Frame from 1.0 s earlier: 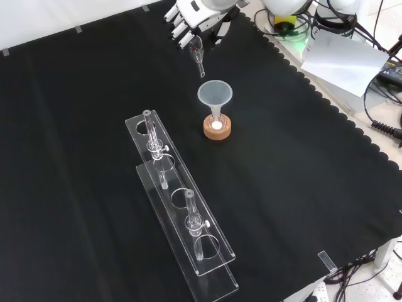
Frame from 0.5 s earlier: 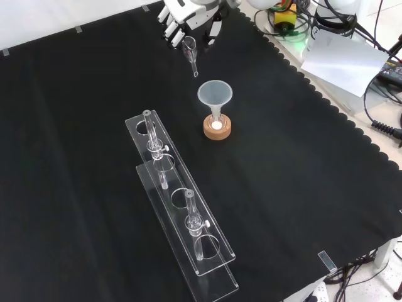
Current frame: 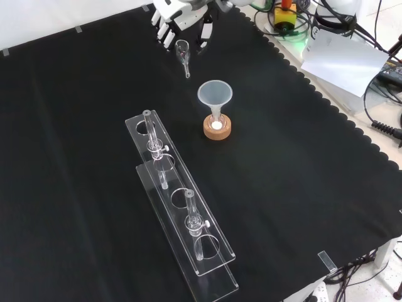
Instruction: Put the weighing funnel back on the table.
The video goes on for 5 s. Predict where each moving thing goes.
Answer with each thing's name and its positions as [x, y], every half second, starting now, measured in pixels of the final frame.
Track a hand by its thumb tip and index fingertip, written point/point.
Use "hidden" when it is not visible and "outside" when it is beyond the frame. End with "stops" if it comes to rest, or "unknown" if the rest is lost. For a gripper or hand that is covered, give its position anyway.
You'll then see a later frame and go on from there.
clear glass weighing funnel: [183, 57] [177, 65] [169, 80] [167, 88] [167, 93] [167, 98] [168, 102] stops
white five-fingered robot hand: [194, 52]/[171, 52] [187, 61]/[165, 61] [179, 76]/[158, 76] [176, 83]/[156, 83] [176, 88]/[156, 89] [176, 93]/[156, 94] [176, 97]/[157, 98] [176, 99]/[156, 100] [176, 99]/[157, 101] [178, 99]/[158, 102] [179, 98]/[151, 101]

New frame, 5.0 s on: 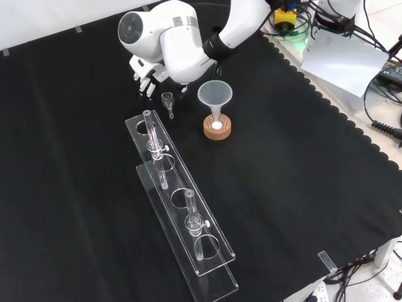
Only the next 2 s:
white five-fingered robot hand: [179, 98]/[151, 101] [183, 95]/[143, 99] [182, 81]/[138, 85] [185, 66]/[141, 68] [192, 55]/[149, 56]

